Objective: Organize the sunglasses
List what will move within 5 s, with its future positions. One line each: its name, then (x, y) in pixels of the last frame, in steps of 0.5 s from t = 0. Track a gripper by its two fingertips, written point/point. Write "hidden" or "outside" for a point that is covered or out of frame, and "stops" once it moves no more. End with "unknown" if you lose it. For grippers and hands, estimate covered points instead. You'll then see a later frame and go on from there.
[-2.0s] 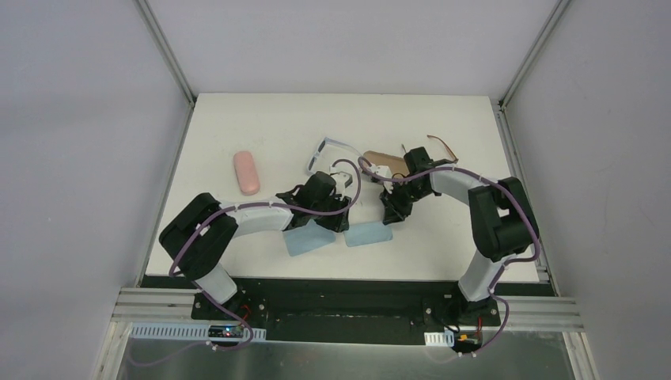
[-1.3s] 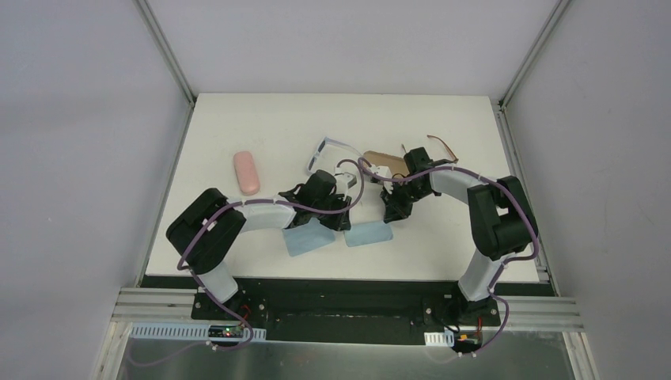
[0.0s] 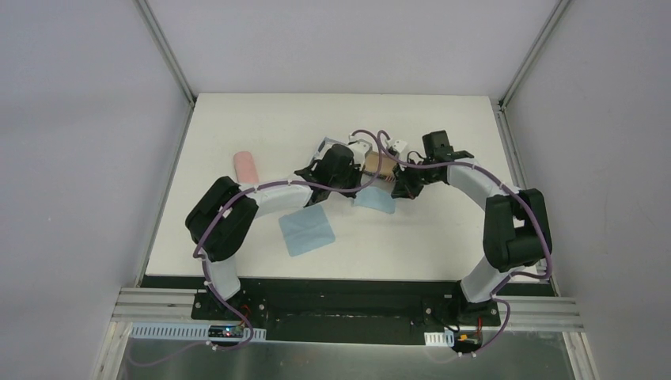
folded blue cloth: (375, 200) (380, 186) (383, 177) stops
robot's left gripper: (361, 186)/(361, 186) (364, 167)/(365, 167) (369, 157)/(369, 157) (368, 159)/(368, 159) (371, 162)/(371, 162) (370, 164)/(371, 164) (370, 164)/(371, 165) (370, 166)/(370, 166) (369, 162)/(371, 163) (357, 152)/(365, 155) (315, 169)/(330, 171)
robot's right gripper: (393, 195)/(393, 195) (399, 173)/(399, 173) (401, 170)/(401, 170) (401, 172)/(401, 172) (402, 174)/(402, 174) (402, 176)/(402, 175) (403, 176)/(403, 176) (402, 177)/(403, 176) (401, 175)/(403, 173) (404, 161)/(407, 159) (408, 175)/(413, 171)

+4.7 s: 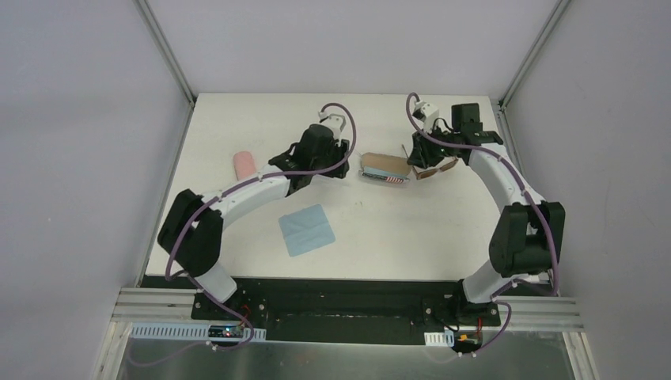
white sunglasses: (329, 161) (329, 161) (329, 161) (319, 173) (315, 180) (320, 181) (324, 182) (325, 183) (330, 193) (335, 203) (340, 214)
robot's left gripper: (336, 163)/(348, 166) (313, 141)/(327, 142) (314, 153)/(323, 154) (306, 167)/(309, 167) (298, 184)/(301, 183) (295, 179)/(310, 174) (237, 175)/(254, 164) (228, 184)/(246, 173) (229, 188)/(247, 178) (263, 177)/(275, 172) (314, 191)/(323, 191)
robot's right gripper: (409, 162)/(414, 158) (409, 188)/(415, 183) (410, 191)/(415, 186) (392, 200)/(396, 194) (354, 204)/(357, 196) (332, 201)/(336, 192) (303, 189)/(311, 182) (305, 191)/(309, 186) (309, 187)/(309, 187) (346, 206)/(346, 205) (358, 218)/(358, 217)

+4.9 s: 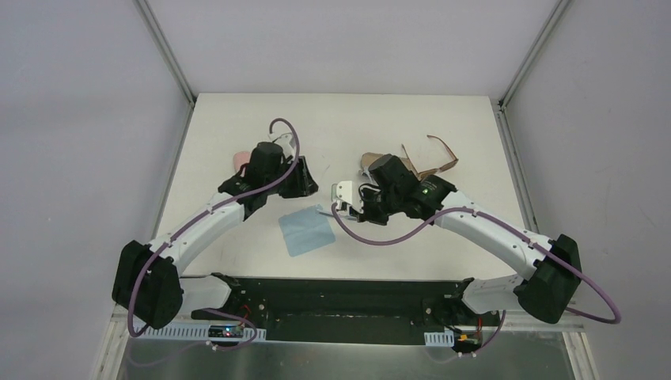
white sunglasses: (340, 212) (340, 227) (340, 242) (345, 233) (349, 221) (353, 224) (359, 229) (365, 234) stops
robot's left gripper: (308, 187)/(318, 186) (346, 207)/(355, 209) (342, 151)/(353, 154) (349, 191)/(356, 194) (344, 204)/(353, 209) (297, 185)/(315, 198) (314, 197)/(327, 219) (308, 196)/(324, 216) (301, 194)/(321, 212) (271, 182)/(299, 194) (267, 182)/(296, 192)
robot's right gripper: (358, 218)/(358, 217) (358, 220)/(358, 220) (360, 240)/(360, 240) (363, 236)/(363, 236) (363, 220)/(363, 220) (376, 227)/(376, 226) (379, 236)/(379, 236) (379, 233)/(380, 231) (385, 225)/(389, 217) (374, 243)/(382, 221) (371, 246)/(380, 220)

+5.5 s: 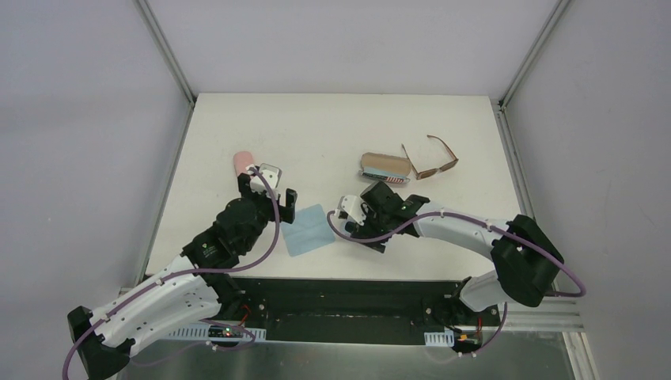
white sunglasses: (365, 234) (365, 229) (368, 212) (371, 194) (387, 159) (385, 159) (384, 167) (384, 176) (383, 179) stops
robot's left gripper: (266, 181)/(294, 192) (265, 181)/(294, 191) (265, 181)/(293, 191) (265, 182)/(294, 192) (267, 183)/(296, 193) (268, 183)/(296, 194) (268, 184)/(296, 195) (269, 185)/(297, 195) (270, 185)/(298, 196) (272, 185)/(299, 197) (285, 190)/(307, 198)
robot's right gripper: (371, 244)/(378, 220) (374, 241)/(379, 222) (376, 238)/(380, 224) (380, 198)/(385, 185) (394, 168)/(399, 158) (393, 168)/(398, 160) (391, 174)/(395, 167) (392, 181)/(395, 175) (390, 187)/(394, 181) (390, 185)/(395, 177) (393, 172)/(399, 164)

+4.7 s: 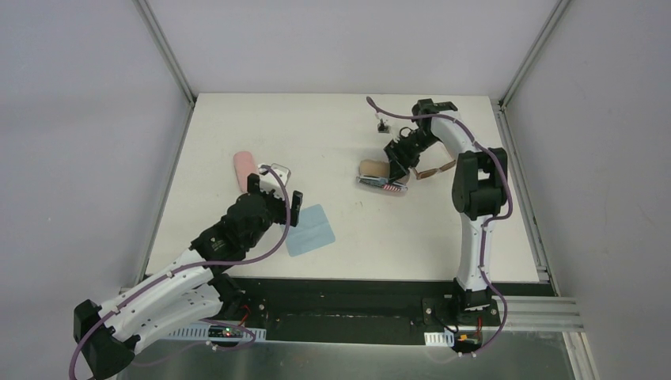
newsprint-patterned glasses case: (383, 176) (383, 176) (383, 176) (383, 178) (381, 181) (376, 184) (372, 190) (369, 197) (367, 198) (364, 198) (356, 188)
robot's left gripper: (273, 186)/(300, 198) (312, 195)/(320, 197) (365, 208)/(366, 208) (380, 196)/(380, 196) (376, 192)/(377, 192) (376, 192)/(376, 192) (373, 196)/(374, 196) (363, 209)/(368, 209) (306, 204)/(330, 204) (287, 221)/(306, 220) (289, 223)/(309, 223)
robot's right gripper: (390, 182)/(396, 174) (398, 156)/(403, 151) (394, 139)/(397, 137) (391, 160)/(393, 157) (390, 178)/(392, 175) (385, 187)/(387, 184) (386, 187)/(389, 183) (380, 187)/(385, 183) (365, 208)/(376, 184) (364, 215)/(372, 191) (355, 197)/(357, 179)

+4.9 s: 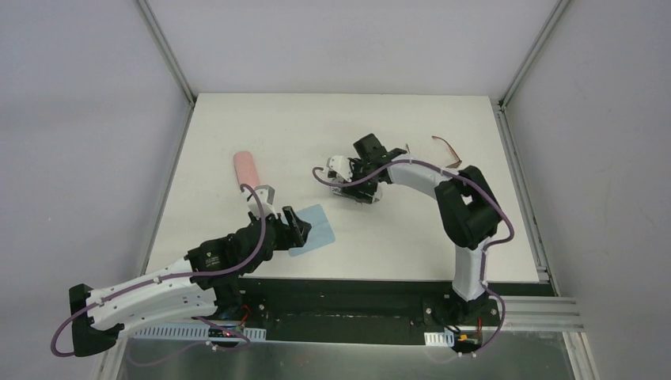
newsprint-patterned glasses case: (356, 189) (350, 182) (344, 176) (340, 171) stops
pink glasses case: (246, 172) (246, 172) (246, 172) (246, 172) (246, 172) (246, 172) (246, 172) (253, 170) (270, 164) (309, 173) (332, 192)
robot's left gripper: (289, 223)/(309, 223) (250, 209)/(278, 203) (226, 174)/(255, 164) (234, 158)/(260, 151) (239, 161)/(261, 157) (235, 165)/(258, 162) (232, 169)/(255, 167) (234, 173)/(254, 172) (243, 171)/(261, 169) (311, 172)/(325, 177) (341, 197)/(349, 205)
robot's right gripper: (358, 200)/(361, 183) (347, 185)/(345, 161) (368, 166)/(382, 142) (385, 187)/(403, 172) (387, 188)/(404, 173) (386, 193)/(401, 178) (386, 195)/(401, 180) (386, 196)/(401, 181) (387, 196)/(401, 181) (384, 193)/(395, 179) (366, 196)/(369, 178)

